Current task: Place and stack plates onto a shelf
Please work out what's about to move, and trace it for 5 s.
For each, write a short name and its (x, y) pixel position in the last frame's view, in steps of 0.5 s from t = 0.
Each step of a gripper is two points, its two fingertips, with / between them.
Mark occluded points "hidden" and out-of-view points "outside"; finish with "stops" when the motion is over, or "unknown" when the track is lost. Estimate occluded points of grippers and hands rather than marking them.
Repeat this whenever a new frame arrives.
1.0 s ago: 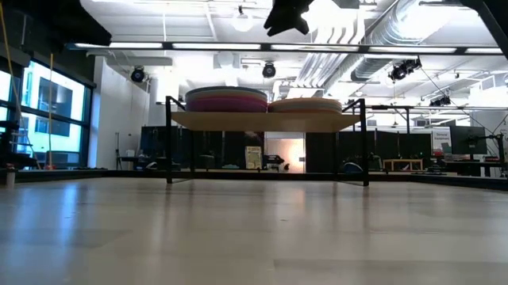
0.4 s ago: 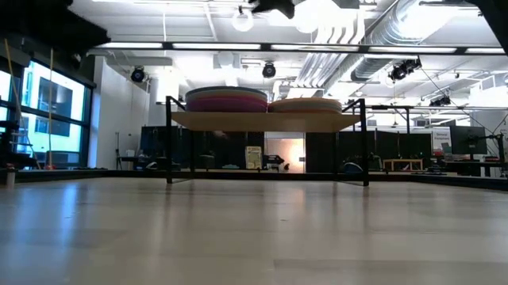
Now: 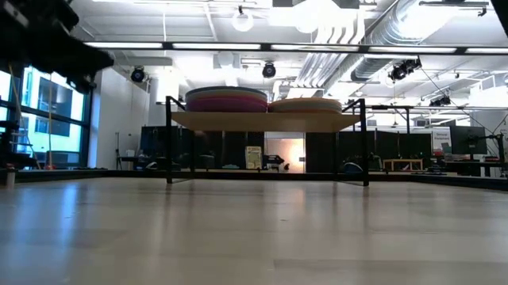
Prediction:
robot's left gripper: (113, 61)/(110, 57) (116, 77)/(116, 77) stops
robot's right gripper: outside outside outside outside (406, 14)/(405, 22) (381, 63)/(380, 70) (383, 97)/(381, 103) (383, 97)/(381, 103) (389, 81)/(385, 88) (396, 69)/(391, 77) (395, 70)/(390, 78)

